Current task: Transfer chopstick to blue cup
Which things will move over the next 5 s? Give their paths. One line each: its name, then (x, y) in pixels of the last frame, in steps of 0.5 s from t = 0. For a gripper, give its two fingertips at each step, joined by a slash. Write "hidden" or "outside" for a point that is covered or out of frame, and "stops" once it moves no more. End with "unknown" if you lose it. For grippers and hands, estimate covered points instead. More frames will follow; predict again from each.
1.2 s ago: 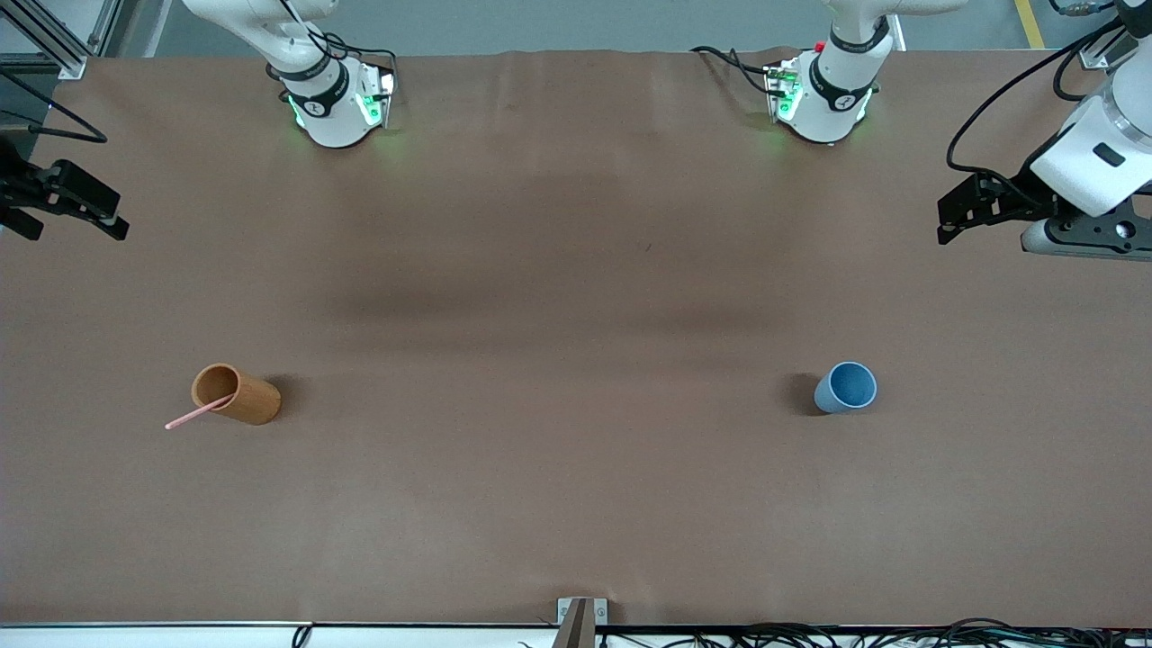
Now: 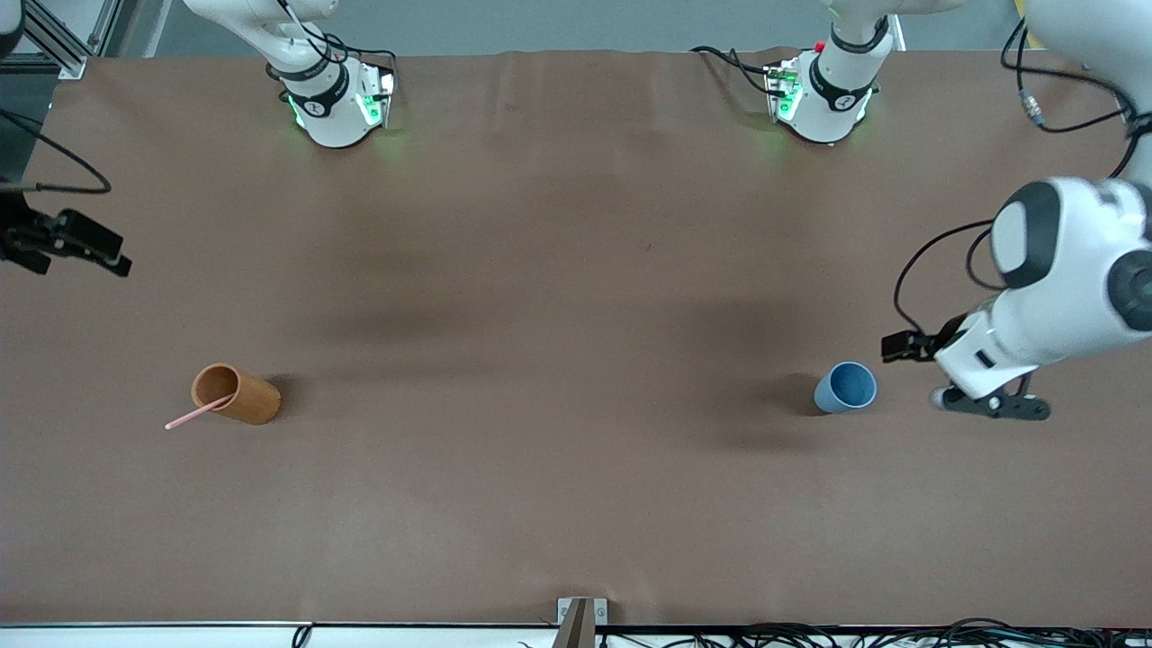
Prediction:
pink chopstick: (203, 409) (203, 409) (203, 409) (203, 409) (203, 409) (203, 409) (201, 405) (172, 362) (226, 327) (411, 334) (540, 350)
blue cup: (844, 387) (844, 387) (844, 387) (839, 399) (763, 390) (666, 372) (589, 358) stops
robot's left gripper: (887, 357)/(946, 364) (849, 389)/(899, 395) (844, 389)/(868, 392) (864, 406)/(867, 406) (727, 370)/(729, 369) (611, 344)/(613, 343) (602, 354)/(605, 353) (598, 363)/(623, 350) (740, 355)/(802, 342) (907, 321)/(977, 325) (952, 225)/(1032, 233)
robot's right gripper: (50, 267)/(125, 269) (83, 344)/(152, 347) (105, 397)/(164, 404) (145, 418)/(194, 423) (170, 423)/(194, 426) (176, 426)/(185, 427) (157, 430)/(163, 431) (98, 385)/(105, 386) (134, 336)/(143, 336) (369, 340)/(376, 341) (548, 351)/(554, 351)

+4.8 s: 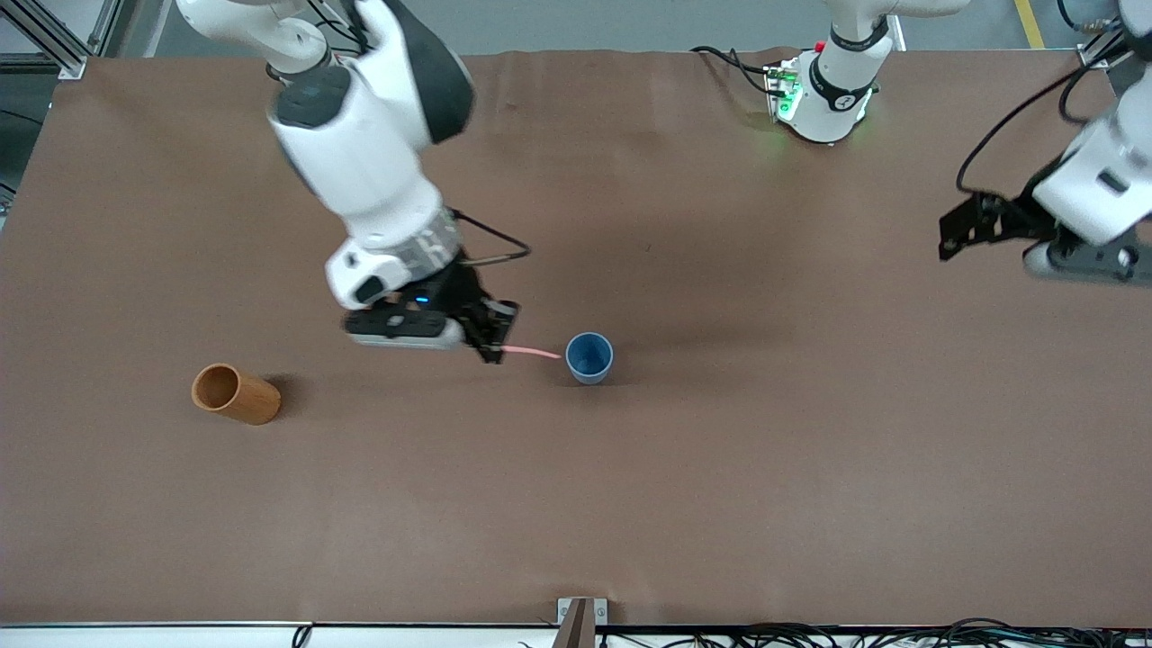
pink chopstick: (529, 351) (556, 349) (583, 347) (579, 358) (574, 368) stops
robot's left gripper: (943, 255)/(1020, 262) (945, 228)/(1023, 236) (944, 232)/(1021, 240) (946, 235)/(1024, 243) stops
robot's right gripper: (492, 357)/(499, 358) (564, 347)/(570, 348) (554, 355)/(560, 356) (547, 359)/(553, 359) (550, 371)/(556, 371) (528, 372)/(570, 374) (323, 355)/(386, 370) (122, 261)/(194, 276) (78, 217)/(153, 228) (63, 212)/(139, 220) (47, 211)/(124, 220)

